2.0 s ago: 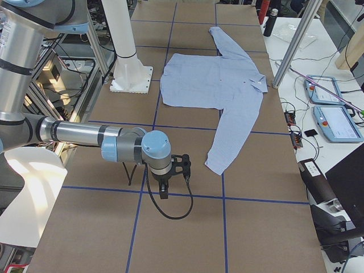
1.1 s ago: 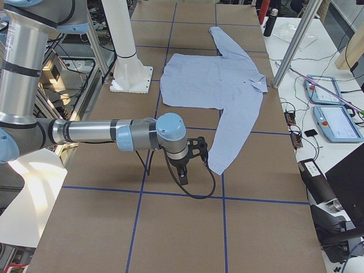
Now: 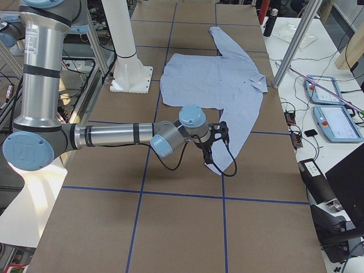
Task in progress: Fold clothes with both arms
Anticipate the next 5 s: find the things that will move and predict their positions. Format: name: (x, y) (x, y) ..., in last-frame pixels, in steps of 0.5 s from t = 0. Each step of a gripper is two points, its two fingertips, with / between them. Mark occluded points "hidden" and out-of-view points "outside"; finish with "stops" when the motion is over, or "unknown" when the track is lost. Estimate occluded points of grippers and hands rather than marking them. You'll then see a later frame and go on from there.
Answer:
light blue long-sleeved shirt: (218, 89) (218, 89) (218, 89) (218, 89) (218, 89) (218, 88) (217, 85) (216, 82) stops
robot's right gripper: (208, 143)/(211, 160) (210, 147)/(210, 163) (208, 153)/(207, 167) (210, 156)/(209, 166) (212, 158)/(211, 165) (213, 157)/(213, 158) (225, 123)/(225, 123) (232, 82)/(232, 82) (232, 65)/(232, 66) (228, 59)/(228, 61) (228, 51)/(225, 58)

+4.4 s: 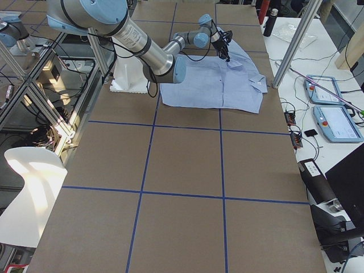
robot's left gripper: outside outside outside outside outside/(213, 2) (212, 10)/(210, 14) (210, 21)/(210, 24) (213, 27)/(213, 28) (212, 28)/(212, 30) stops
robot's right gripper: (229, 60)/(229, 61) (228, 52)/(225, 58) (233, 56)/(230, 64) (242, 62)/(241, 72) (235, 79)/(237, 91) (222, 107)/(227, 121) (215, 119)/(222, 135) stops

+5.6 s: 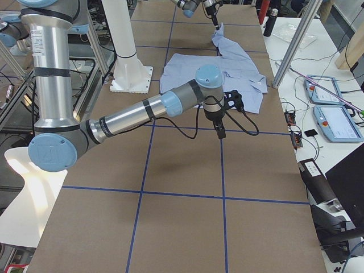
robot's left gripper: (219, 31)/(219, 31) (228, 42)/(228, 42) (228, 56)/(228, 56) (233, 67)/(233, 67) (231, 73)/(231, 74) (225, 75)/(225, 80) (220, 69)/(218, 75) (207, 53)/(203, 57) (196, 43)/(193, 48) (183, 49)/(181, 53) (179, 52)/(178, 56)
robot's right gripper: (215, 121)/(221, 137) (215, 121)/(221, 137) (215, 121)/(221, 138) (215, 121)/(221, 138) (215, 121)/(221, 138) (215, 121)/(221, 138) (216, 112)/(219, 128) (204, 97)/(204, 111) (185, 89)/(183, 102) (175, 89)/(172, 101) (174, 89)/(171, 101)

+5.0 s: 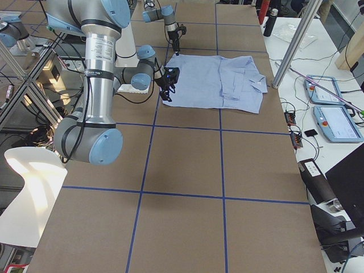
robot's right gripper: (174, 89)/(171, 101) (174, 89)/(171, 101) (174, 89)/(171, 101) (174, 89)/(171, 101) (174, 89)/(171, 101) (174, 89)/(170, 101) (170, 90)/(167, 101) (165, 94)/(161, 103) (165, 96)/(162, 102) (165, 99)/(162, 104) (164, 100)/(161, 106)

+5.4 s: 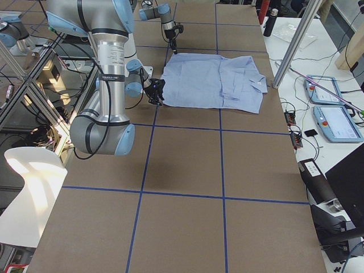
light blue long-sleeved shirt: (212, 83) (212, 83) (212, 83) (205, 79) (196, 75) (194, 75) (201, 79) (204, 80) (207, 80) stops
robot's left gripper: (176, 55)/(176, 55) (176, 55)/(176, 55) (176, 55)/(176, 55) (175, 52)/(175, 52) (161, 29)/(161, 29) (164, 28)/(164, 28) (192, 40)/(192, 40) (210, 36)/(210, 36) (220, 51)/(220, 51) (223, 57)/(223, 57) (224, 53)/(223, 56)
robot's right gripper: (163, 101)/(161, 106) (164, 101)/(162, 105) (164, 103)/(164, 104) (166, 98)/(166, 98) (154, 76)/(154, 77) (160, 73)/(160, 73) (190, 78)/(190, 78) (213, 79)/(212, 79) (225, 91)/(225, 91) (227, 102)/(227, 102) (230, 96)/(229, 101)

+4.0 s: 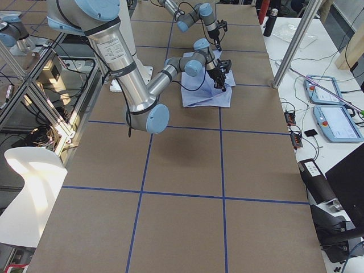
light blue long-sleeved shirt: (207, 80) (207, 81) (208, 81) (208, 81) (208, 81) (208, 81) (208, 81) (208, 81) (208, 80) (211, 77) (217, 73)
robot's left gripper: (220, 51)/(220, 51) (223, 57)/(223, 57) (224, 53)/(223, 56) (214, 44)/(211, 48) (200, 48)/(197, 52) (195, 51)/(191, 55) (191, 54)/(188, 58) (188, 57)/(186, 60) (188, 57)/(188, 57) (202, 48)/(202, 48) (228, 45)/(228, 45)
robot's right gripper: (224, 91)/(224, 91) (227, 102)/(227, 102) (229, 97)/(229, 101) (231, 88)/(230, 98) stops

